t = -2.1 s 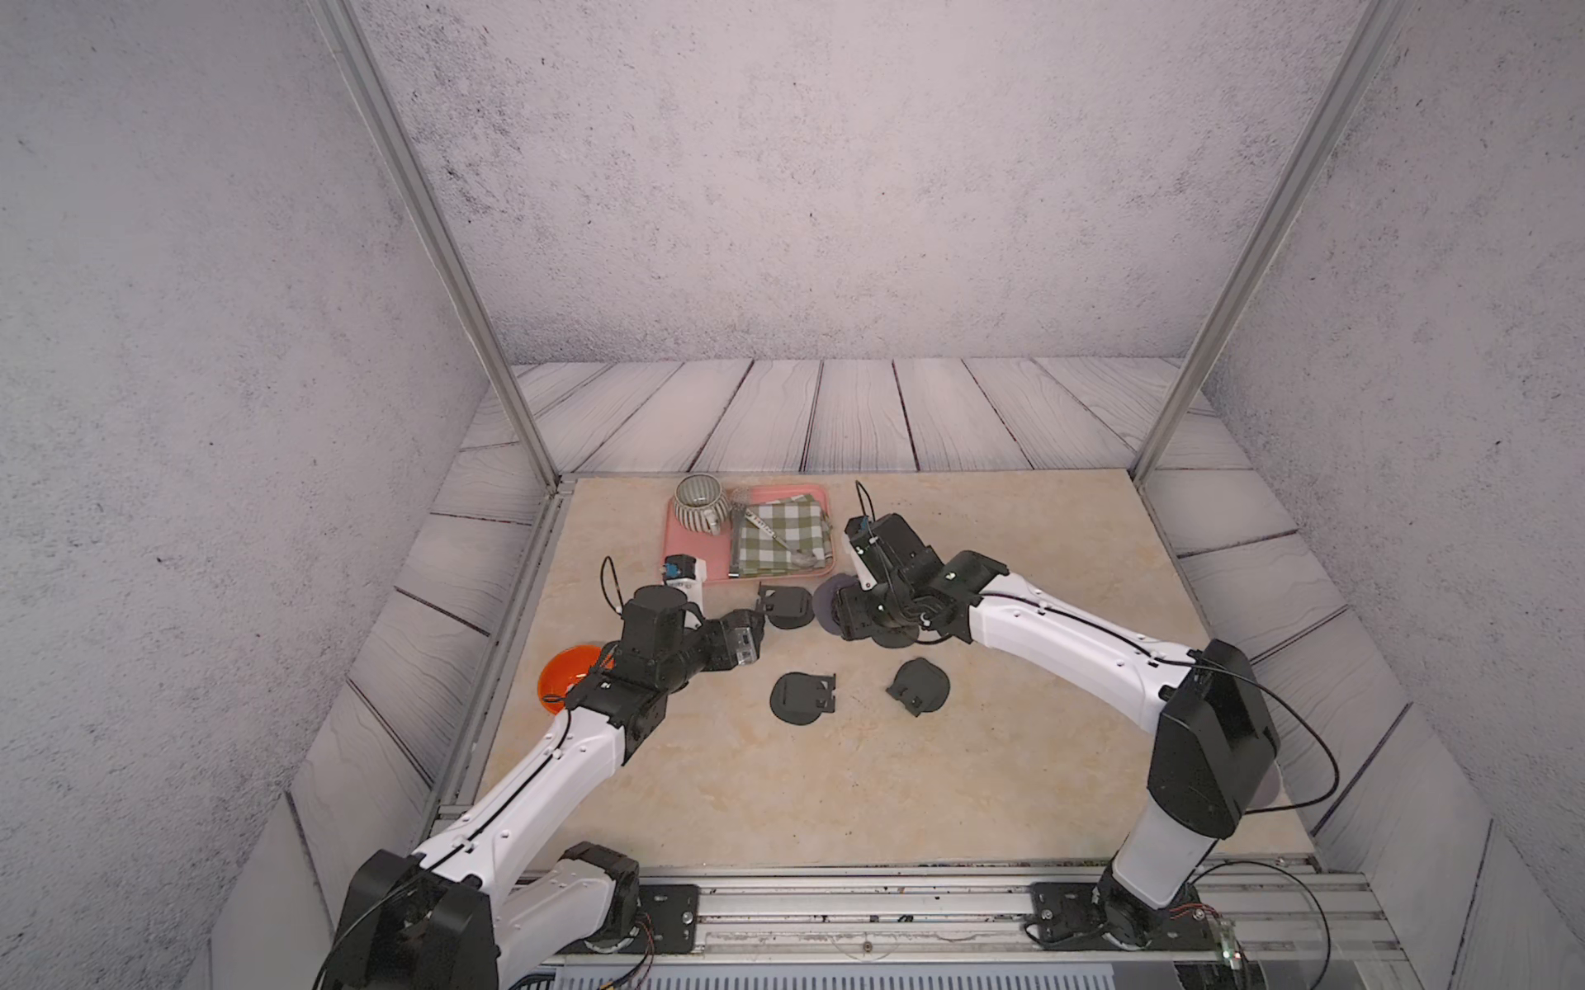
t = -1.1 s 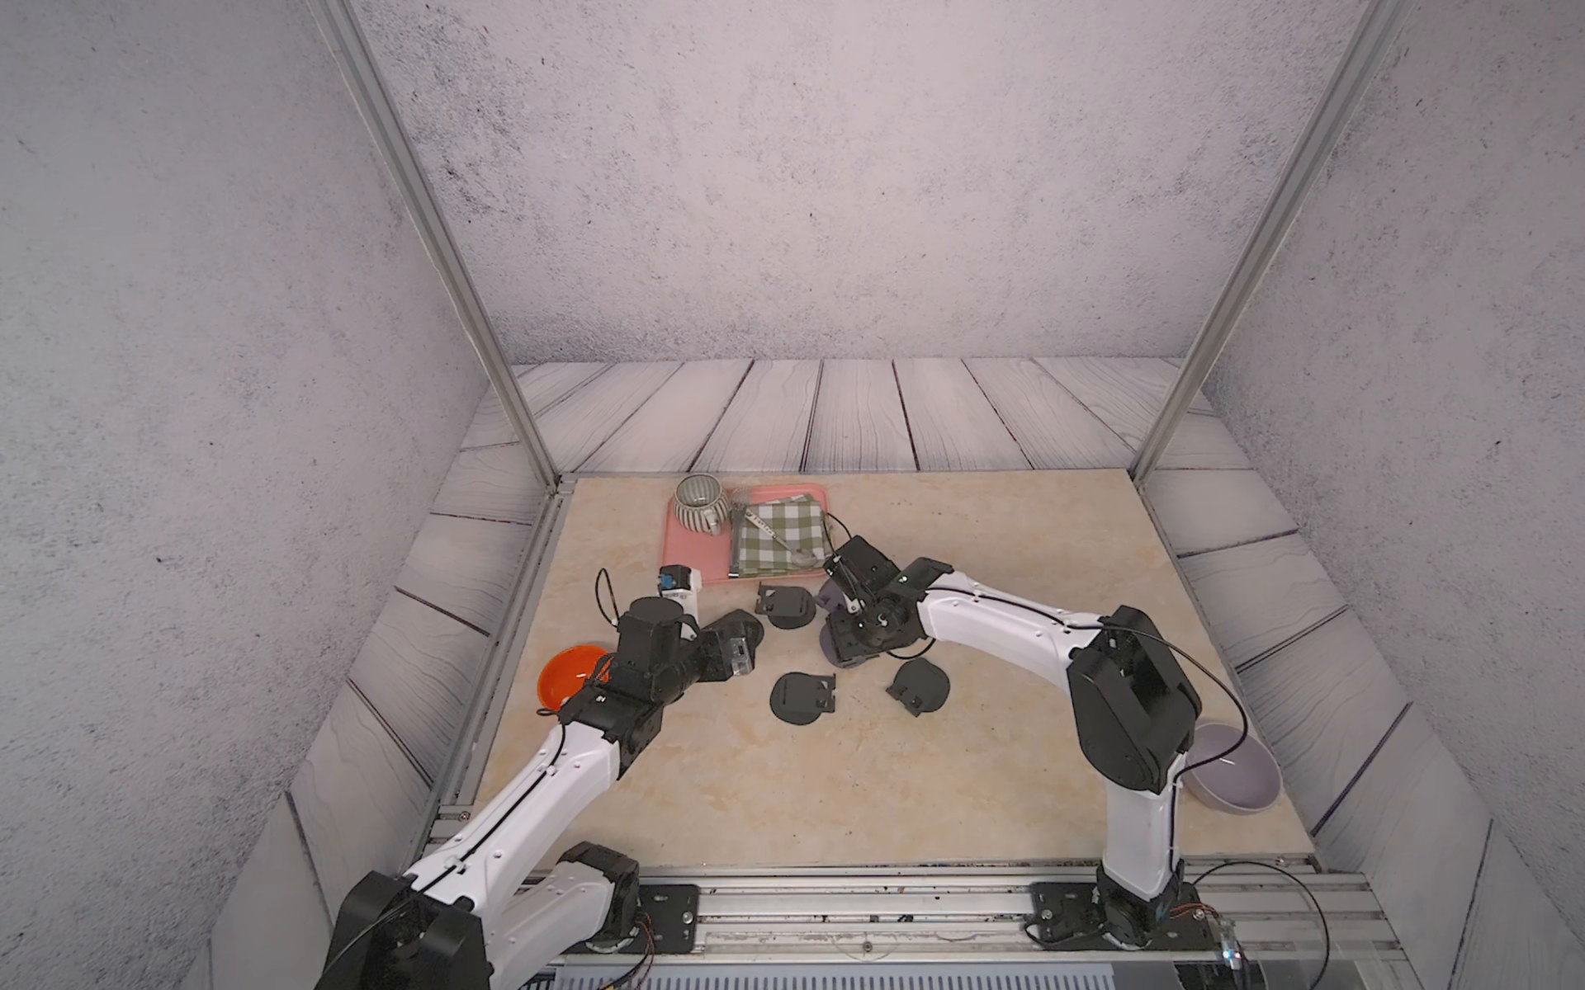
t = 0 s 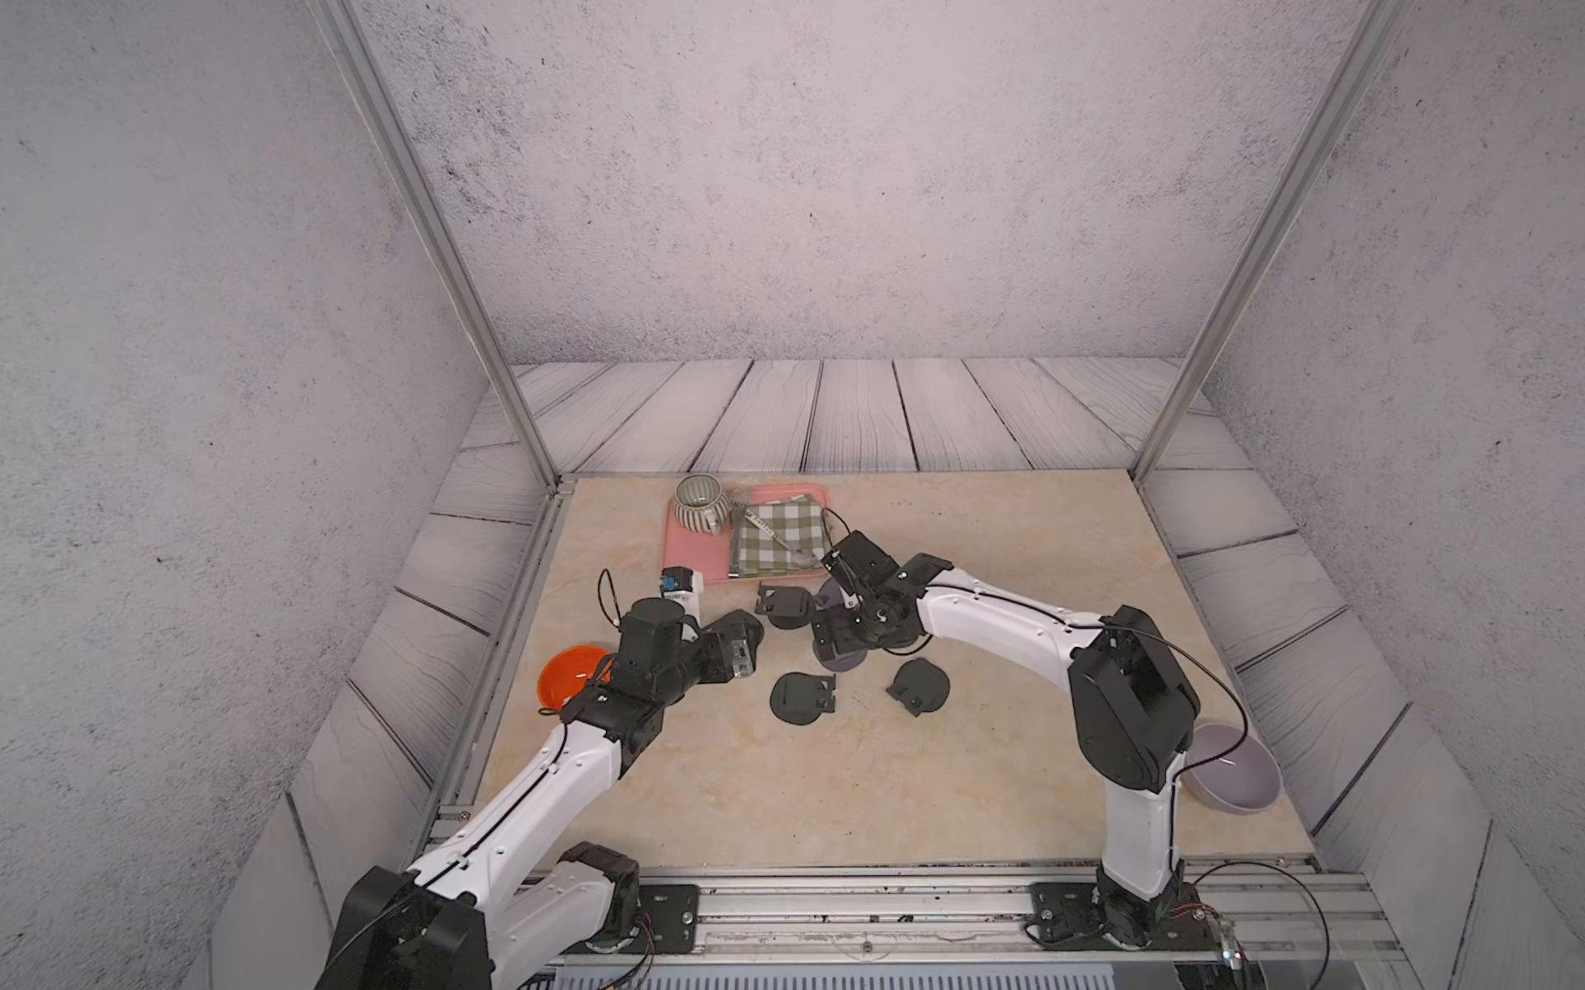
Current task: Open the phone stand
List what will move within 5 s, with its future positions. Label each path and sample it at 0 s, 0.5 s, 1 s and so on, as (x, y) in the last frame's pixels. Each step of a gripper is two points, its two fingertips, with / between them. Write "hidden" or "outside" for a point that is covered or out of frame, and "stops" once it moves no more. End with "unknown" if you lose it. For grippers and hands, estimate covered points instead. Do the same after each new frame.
dark grey phone stand: (919, 686) (919, 686) (919, 686) (919, 686) (919, 686) (919, 686) (919, 686) (910, 683) (893, 669) (882, 653) (874, 641)
robot's left gripper: (702, 635)/(758, 630) (707, 638)/(764, 636) (729, 640)/(783, 647) (729, 639)/(783, 647) (728, 640)/(781, 648) (728, 640)/(781, 648) (728, 640)/(782, 648) (733, 642)/(787, 652) (761, 648)/(811, 663) (799, 644)/(837, 658) (819, 640)/(850, 652)
robot's right gripper: (819, 643)/(876, 631) (843, 641)/(904, 638) (867, 638)/(929, 657) (876, 666)/(936, 692) (873, 680)/(930, 710) (884, 688)/(924, 712) (895, 693)/(930, 712) (891, 704)/(929, 714) (882, 701)/(919, 701) (869, 692)/(905, 685) (857, 673)/(892, 664)

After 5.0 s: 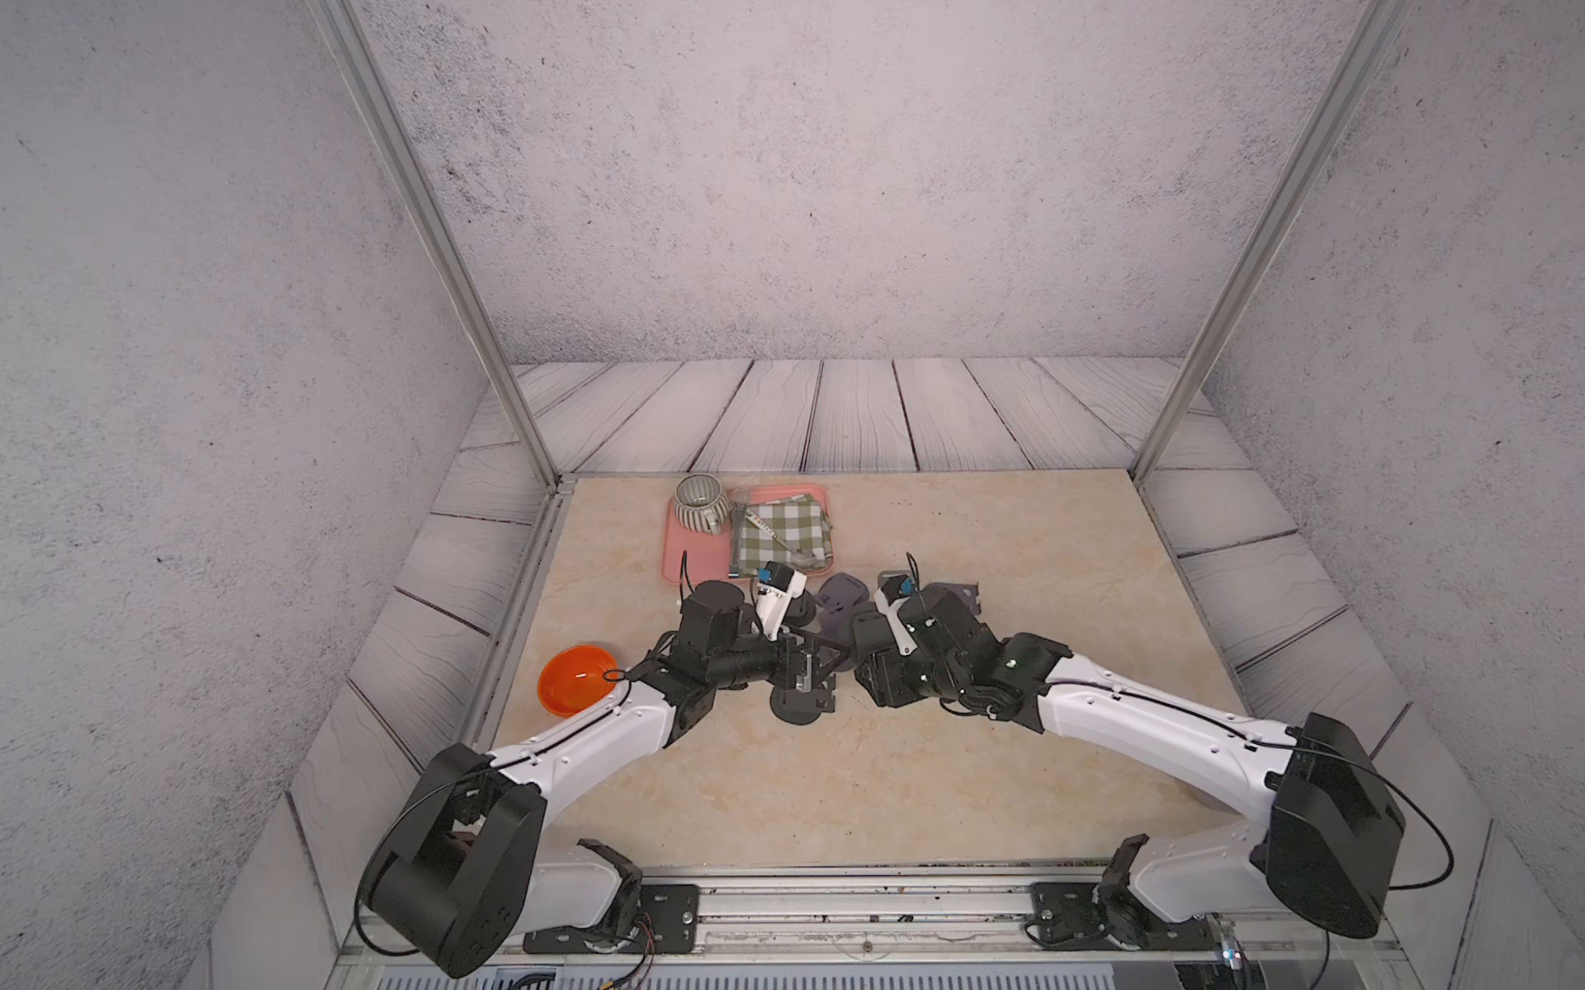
dark grey phone stand: (874, 641) (870, 633) (868, 630) (864, 629) (860, 629) (857, 628) (849, 627) (825, 626) (808, 620) stops
robot's left gripper: (819, 640)/(850, 652) (830, 638)/(854, 648) (850, 634)/(850, 634) (840, 633)/(841, 633) (836, 635)/(837, 635) (835, 631)/(835, 631) (814, 636)/(814, 636) stops
robot's right gripper: (857, 673)/(892, 664) (850, 666)/(884, 655) (846, 661)/(880, 649) (846, 659)/(879, 647) (851, 664)/(884, 650) (858, 662)/(892, 646) (845, 663)/(899, 637) (816, 653)/(870, 626) (809, 633)/(862, 611) (804, 626)/(835, 613) (809, 622)/(840, 610)

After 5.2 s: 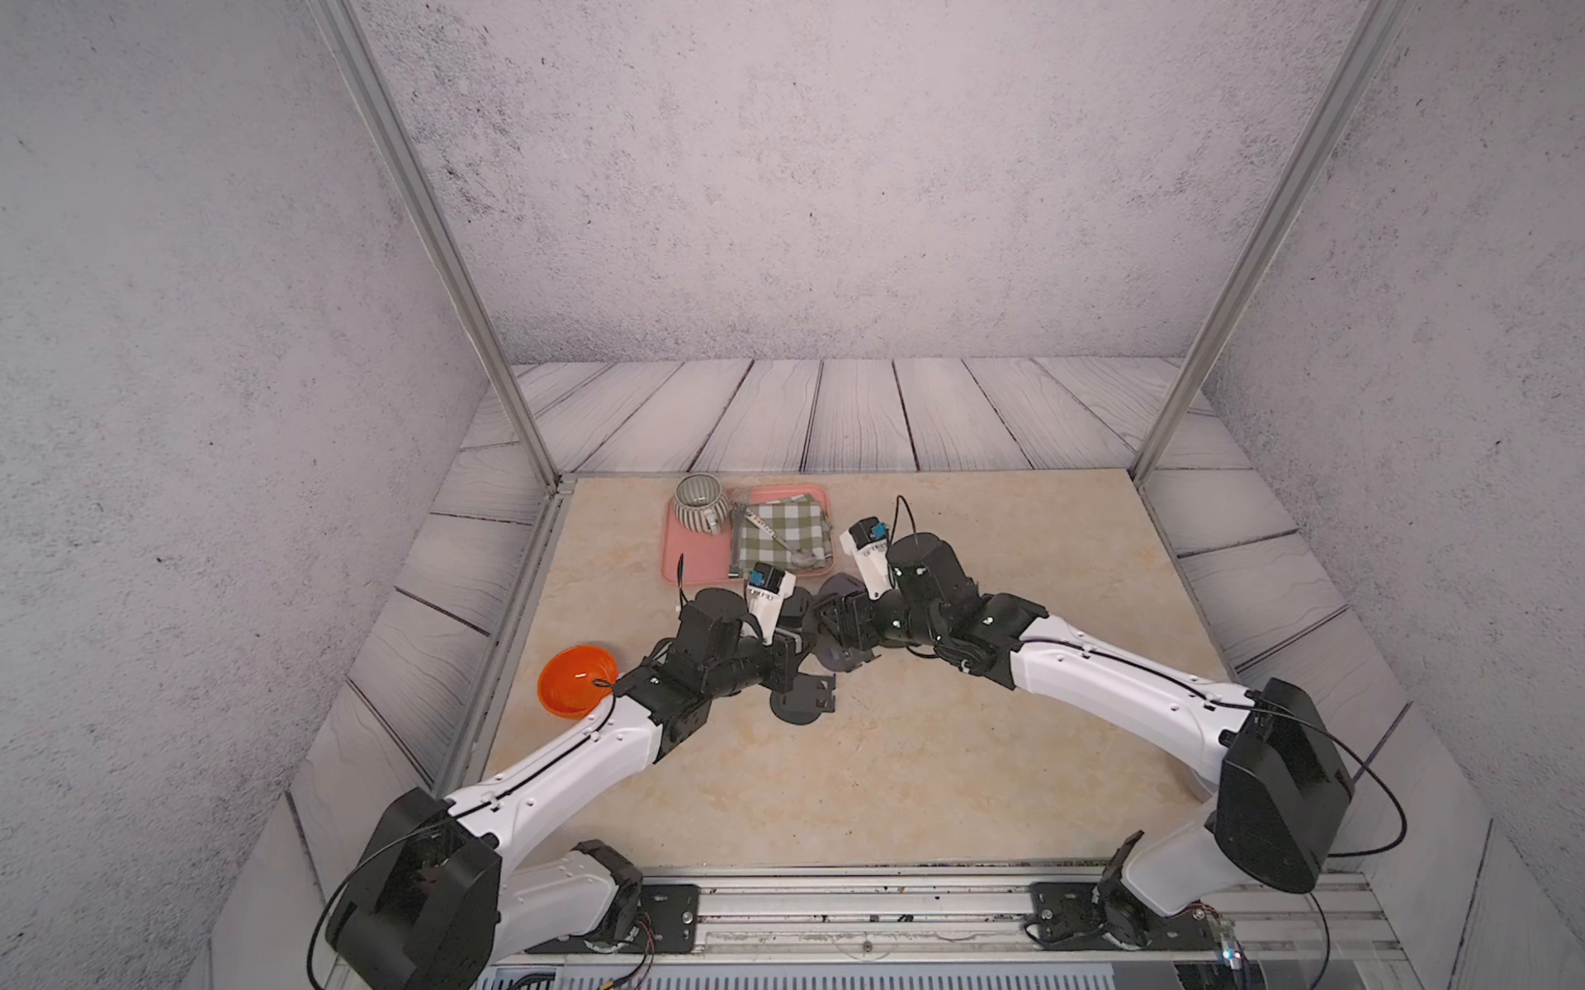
dark grey phone stand: (807, 614) (803, 612) (796, 609) (791, 607) (794, 609) (796, 609) (808, 611) (849, 624) (889, 626) (904, 639) (906, 655)
robot's left gripper: (810, 639)/(811, 639) (809, 629)/(809, 629) (781, 621)/(781, 621) (779, 619)/(779, 619) (788, 628)/(789, 628) (792, 628)/(792, 628) (776, 627)/(808, 631) (751, 631)/(800, 636) (752, 640)/(801, 644) (768, 650)/(816, 663) (779, 675)/(824, 692)
robot's right gripper: (814, 614)/(844, 602) (834, 608)/(865, 595) (833, 623)/(885, 603) (824, 630)/(875, 612) (812, 624)/(859, 607) (811, 618)/(841, 606) (816, 615)/(848, 604) (854, 626)/(890, 615) (888, 631)/(927, 622) (905, 646)/(943, 640) (899, 661)/(936, 655)

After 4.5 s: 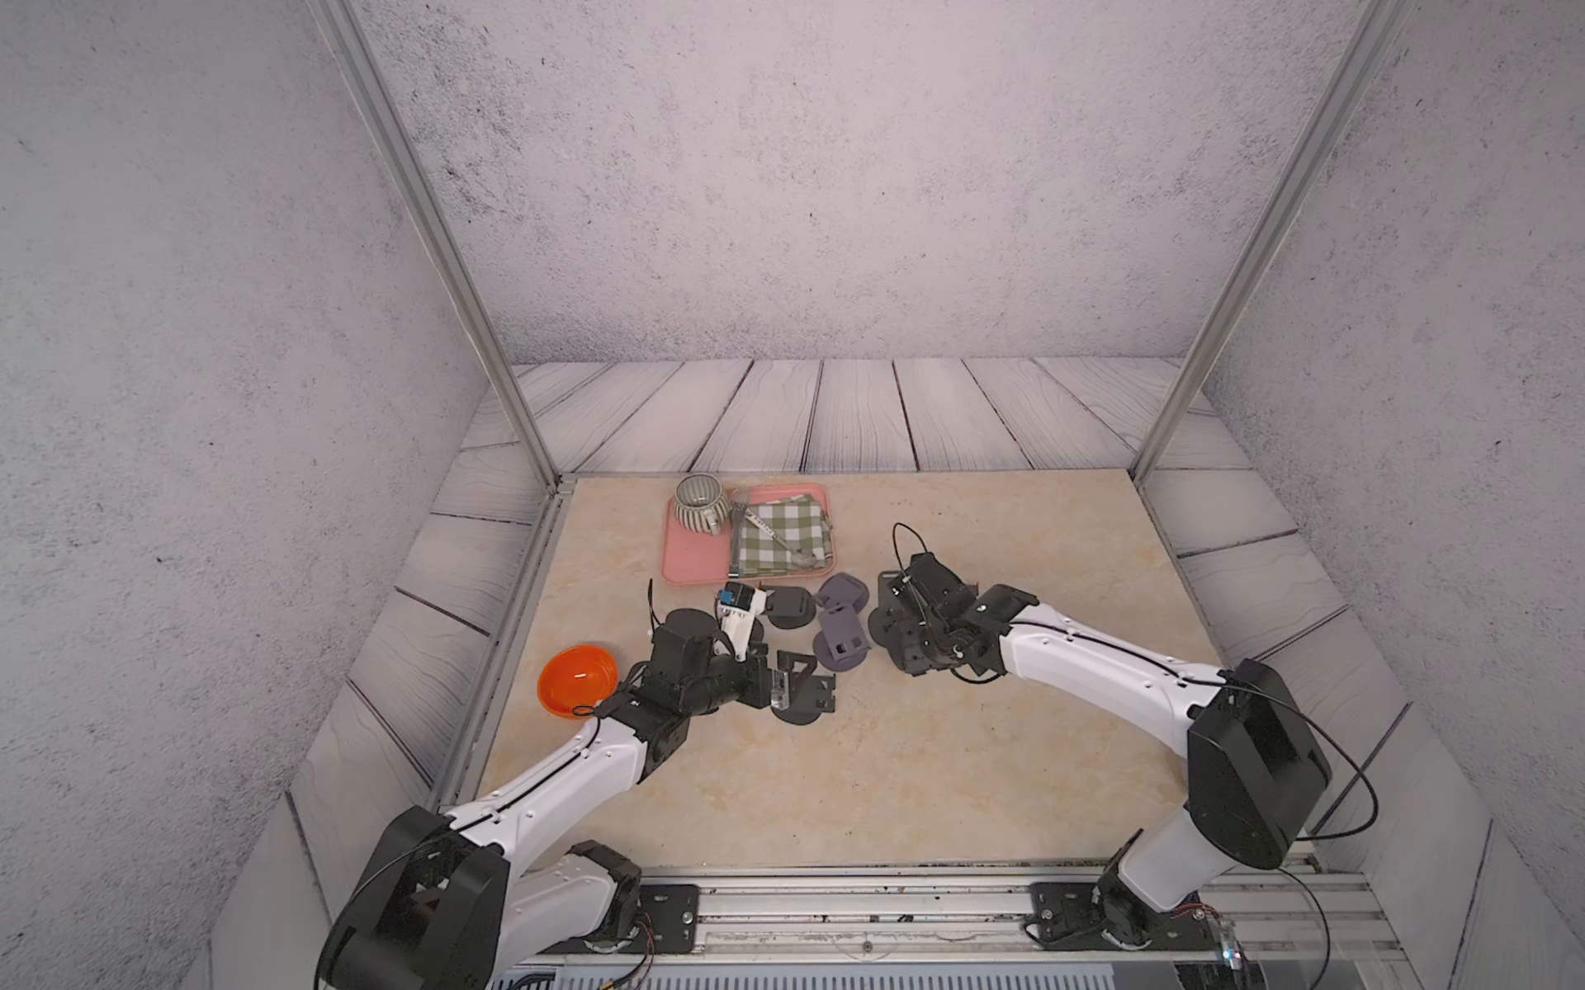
robot's left gripper: (768, 650)/(816, 663) (779, 675)/(824, 692) (783, 677)/(827, 694) (784, 678)/(828, 695) (793, 678)/(835, 697) (806, 679)/(845, 704) stops
robot's right gripper: (905, 646)/(943, 640) (899, 661)/(936, 655) (891, 663)/(935, 657) (889, 667)/(951, 657) (926, 631)/(979, 626) (960, 586)/(985, 587) (968, 574)/(970, 574) (964, 580)/(966, 580) (969, 598)/(970, 598) (957, 594)/(1008, 596) (936, 600)/(986, 604)

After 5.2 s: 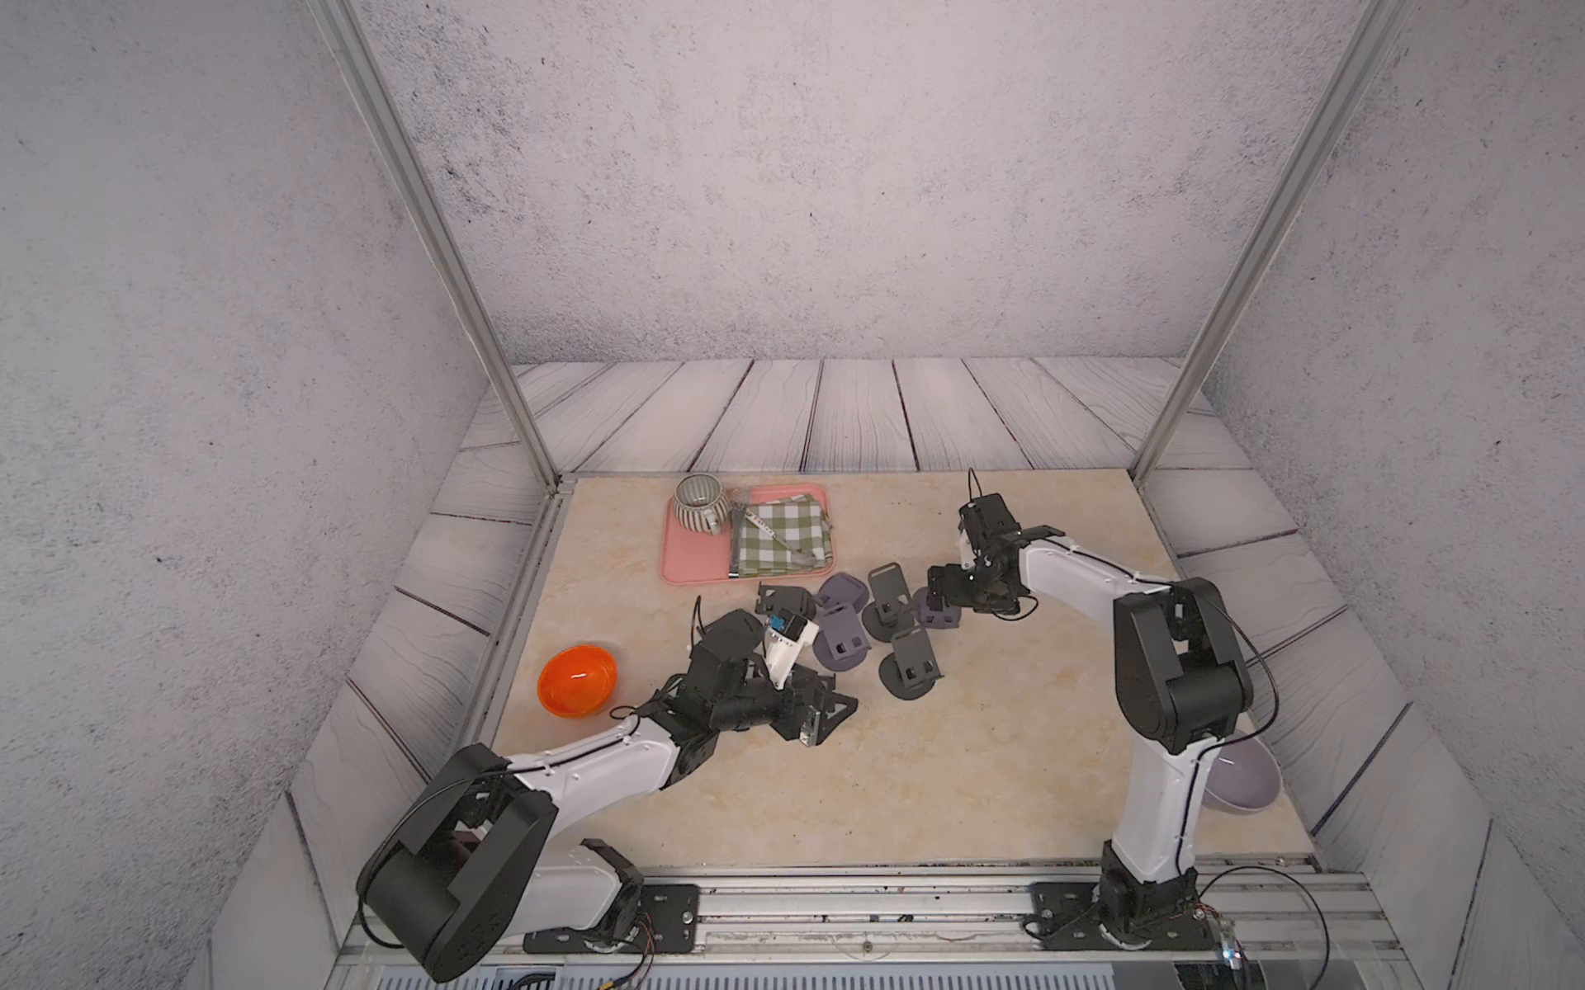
robot's left gripper: (818, 678)/(857, 706) (821, 678)/(859, 705) (821, 678)/(860, 706) (823, 679)/(861, 707) (825, 680)/(863, 708) (826, 682)/(865, 710) (827, 683)/(865, 711) (827, 682)/(866, 709) (835, 647)/(876, 673) (841, 635)/(883, 656) (841, 628)/(883, 637)
robot's right gripper: (927, 603)/(979, 606) (916, 612)/(971, 611) (931, 614)/(967, 612) (930, 616)/(970, 613) (934, 620)/(975, 616) (934, 625)/(982, 620) (939, 630)/(976, 625) (941, 629)/(975, 625) (959, 621)/(995, 617) (958, 623)/(995, 619) (929, 629)/(965, 621)

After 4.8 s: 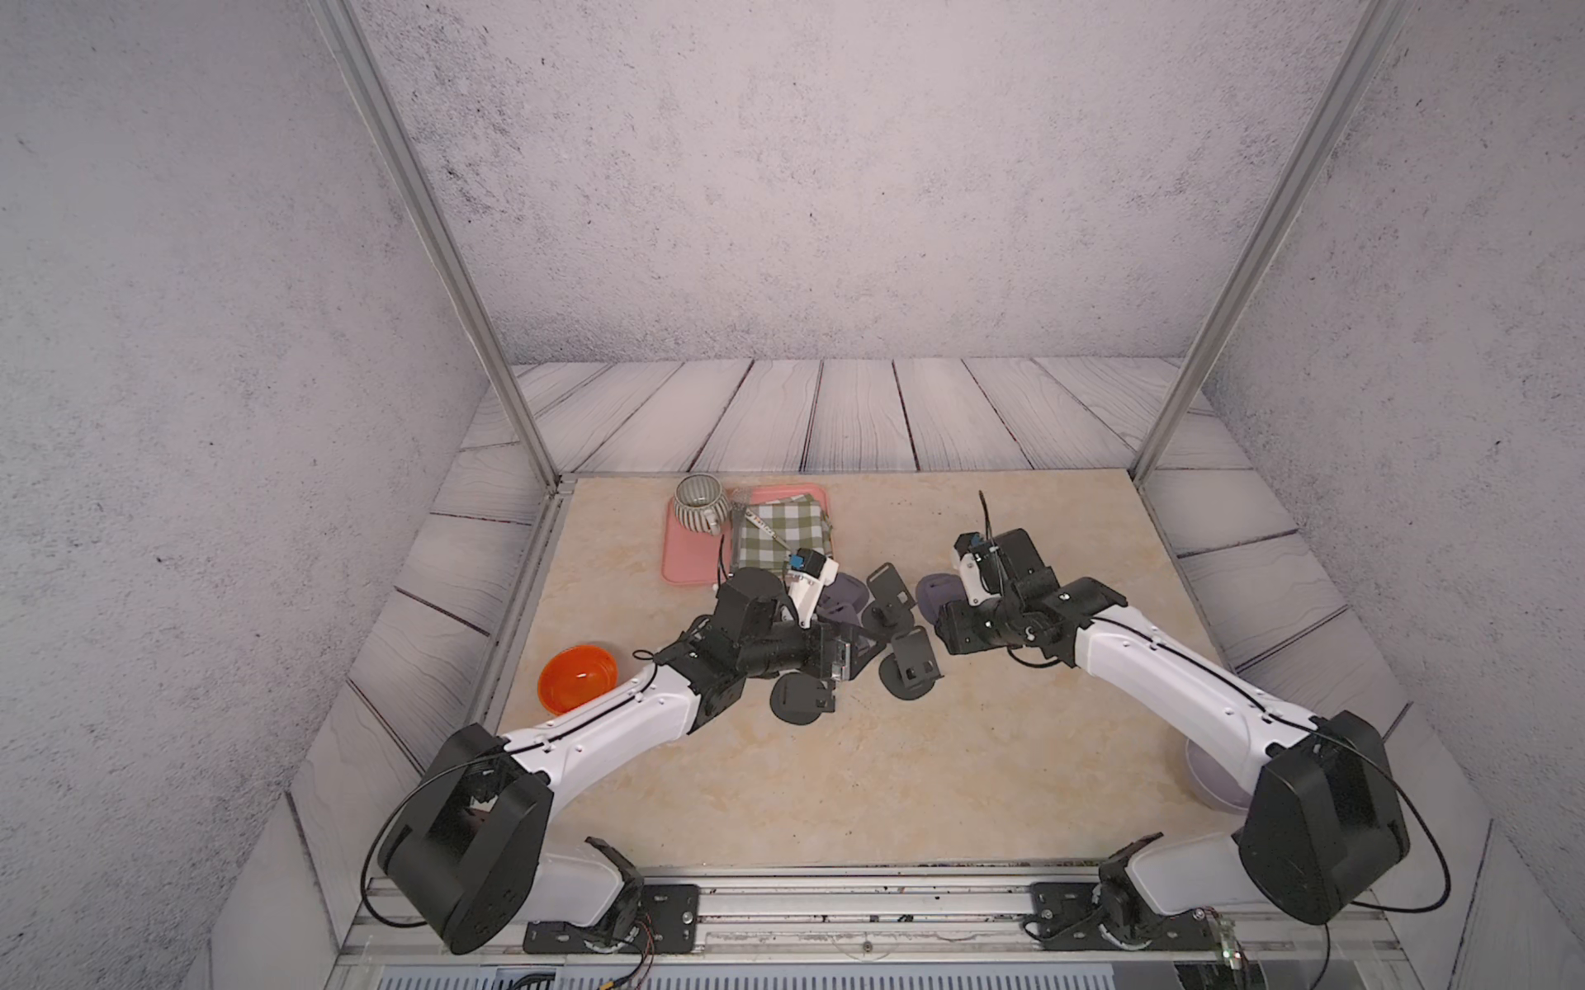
purple phone stand: (941, 599) (916, 596) (899, 600) (886, 601) (882, 601) (875, 601) (863, 618) (852, 621) (837, 620) (823, 619) (815, 619)
robot's left gripper: (844, 629)/(886, 642) (843, 620)/(884, 626) (845, 618)/(880, 620) (840, 616)/(871, 616) (859, 612)/(871, 612) (866, 609)/(867, 609) (837, 622)/(838, 622) (824, 628)/(824, 629) (801, 640)/(802, 641) stops
robot's right gripper: (938, 628)/(975, 622) (914, 628)/(950, 620) (889, 644)/(923, 631) (877, 642)/(912, 628) (873, 640)/(909, 625) (870, 638)/(905, 623) (858, 651)/(892, 634) (850, 655)/(883, 637) (821, 642)/(873, 610) (803, 649)/(852, 618) (800, 647)/(841, 621)

